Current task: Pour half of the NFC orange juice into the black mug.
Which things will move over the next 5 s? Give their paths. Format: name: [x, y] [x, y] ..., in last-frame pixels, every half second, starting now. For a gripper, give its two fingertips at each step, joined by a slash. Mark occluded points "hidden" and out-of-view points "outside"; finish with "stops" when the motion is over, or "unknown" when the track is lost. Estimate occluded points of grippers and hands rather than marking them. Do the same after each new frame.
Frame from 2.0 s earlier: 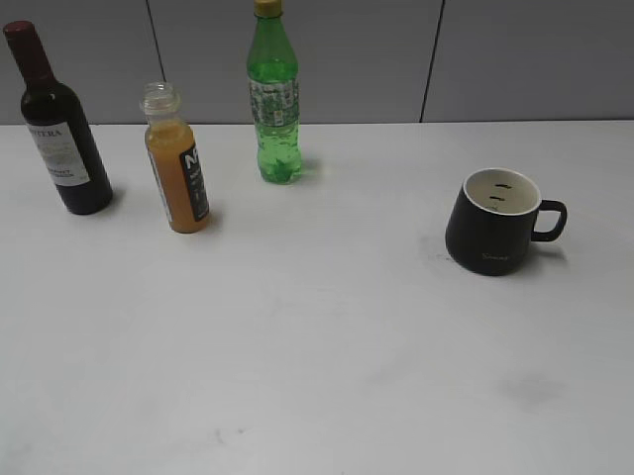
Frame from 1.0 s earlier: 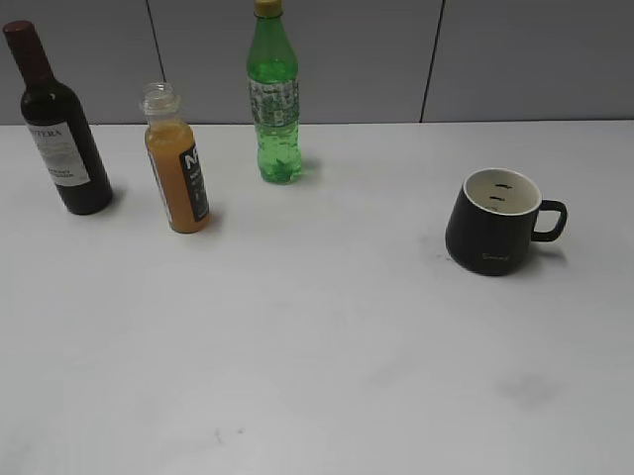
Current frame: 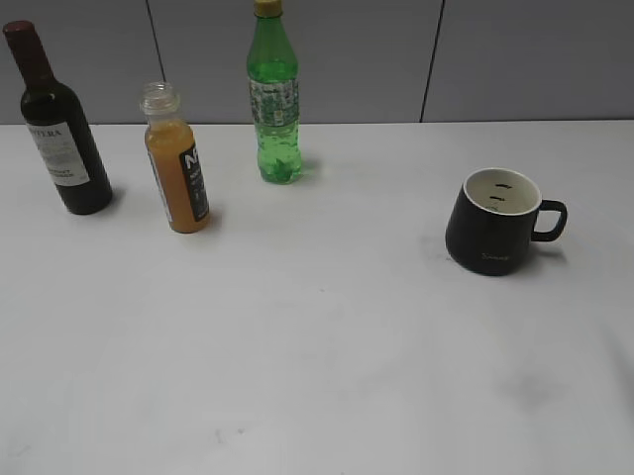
black mug: [499, 222] [499, 222] [499, 222] [499, 222] [499, 222] [499, 222] [499, 222] [499, 222] [497, 223] [463, 168] [411, 189]
robot's right gripper: outside [631, 166]/outside [597, 264]/outside [586, 238]/outside [574, 231]/outside [572, 228]/[632, 234] [564, 219]/[620, 225] [566, 217]/[595, 220] [563, 212]/[566, 212] [548, 139]/[551, 139] [417, 152]/[421, 151]

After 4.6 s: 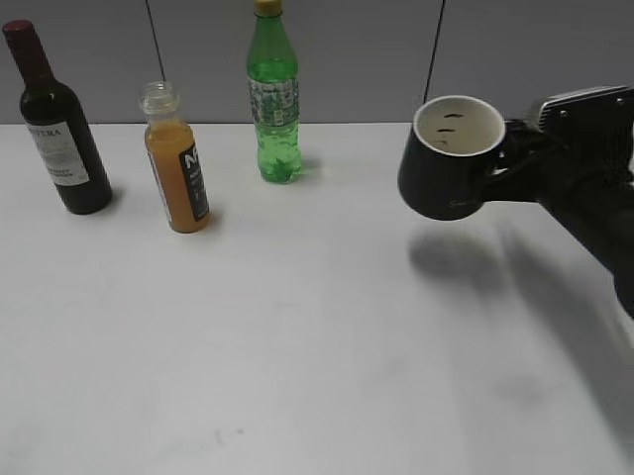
black mug: [456, 157] [400, 197] [343, 236] [312, 262] [312, 270] [312, 277] stops
robot's right gripper: [522, 129]/[525, 129] [403, 168]/[407, 168] [377, 199]/[380, 198] [360, 219]/[363, 218] [361, 231]/[368, 228] [359, 248]/[390, 239] [377, 271]/[425, 256] [435, 260]/[492, 243] [412, 319]/[463, 287] [527, 390]/[583, 346] outside

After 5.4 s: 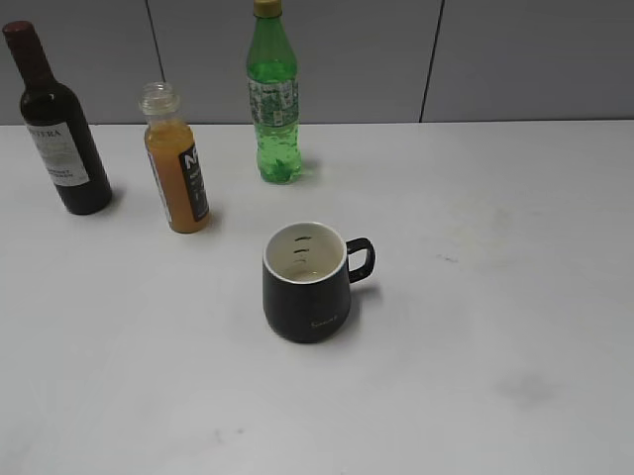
robot's left gripper: outside outside outside outside outside outside outside outside outside/[59, 109] [91, 155]/[147, 174] [136, 178]/[184, 195]

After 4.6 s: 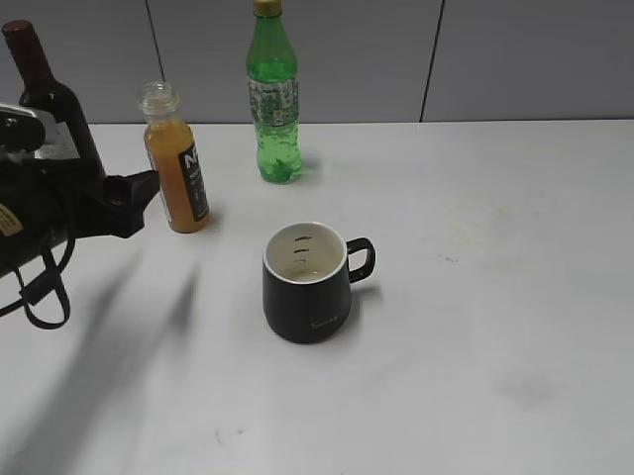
NFC orange juice bottle: [175, 160] [176, 160] [176, 159] [176, 158] [185, 152] [202, 141] [220, 150] [239, 164] [245, 167] [248, 170] [248, 173]
robot's left gripper: [96, 161]/[151, 180] [140, 179]/[188, 195] [169, 164]/[213, 178] [185, 169]/[217, 180] [190, 169]/[221, 184] [218, 151]/[245, 179] [230, 149]/[253, 183] [242, 149]/[257, 188] [243, 136]/[255, 177] [243, 129]/[251, 170] [238, 125]/[245, 165]

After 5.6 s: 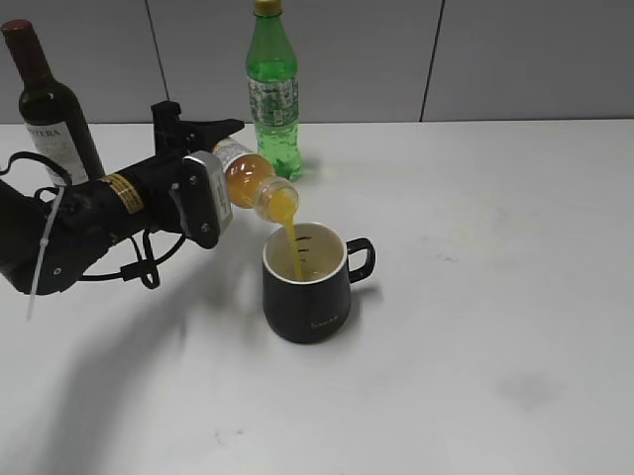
NFC orange juice bottle: [250, 177] [250, 179] [250, 182] [250, 182] [250, 183] [250, 183] [250, 184] [249, 182] [246, 172] [222, 136] [193, 124]
robot's left gripper: [240, 124]/[244, 163] [240, 124]/[243, 162] [242, 124]/[242, 161] [242, 123]/[242, 160] [242, 123]/[242, 159] [243, 122]/[242, 158] [243, 123]/[241, 158] [243, 122]/[241, 157] [240, 120]/[244, 158] [228, 124]/[256, 156] [214, 134]/[246, 151]

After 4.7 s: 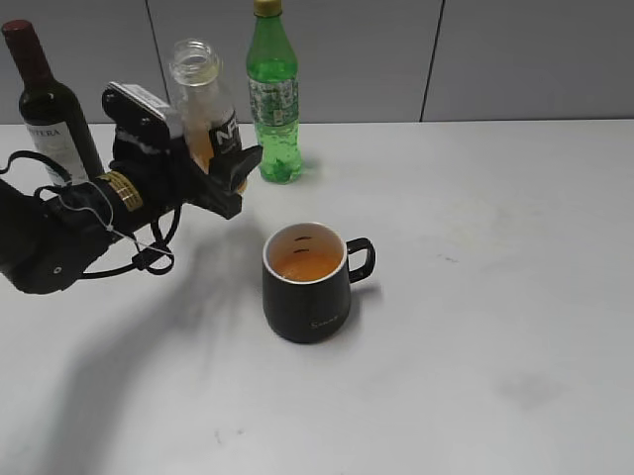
NFC orange juice bottle: [208, 121] [182, 126] [169, 142] [163, 152] stops
robot's left gripper: [226, 128]/[257, 151] [195, 137]/[229, 151] [170, 154]/[202, 165] [175, 162]/[207, 173] [170, 158]/[212, 172] [155, 172]/[199, 185] [103, 198]/[154, 212] [23, 263]/[78, 280] outside outside outside

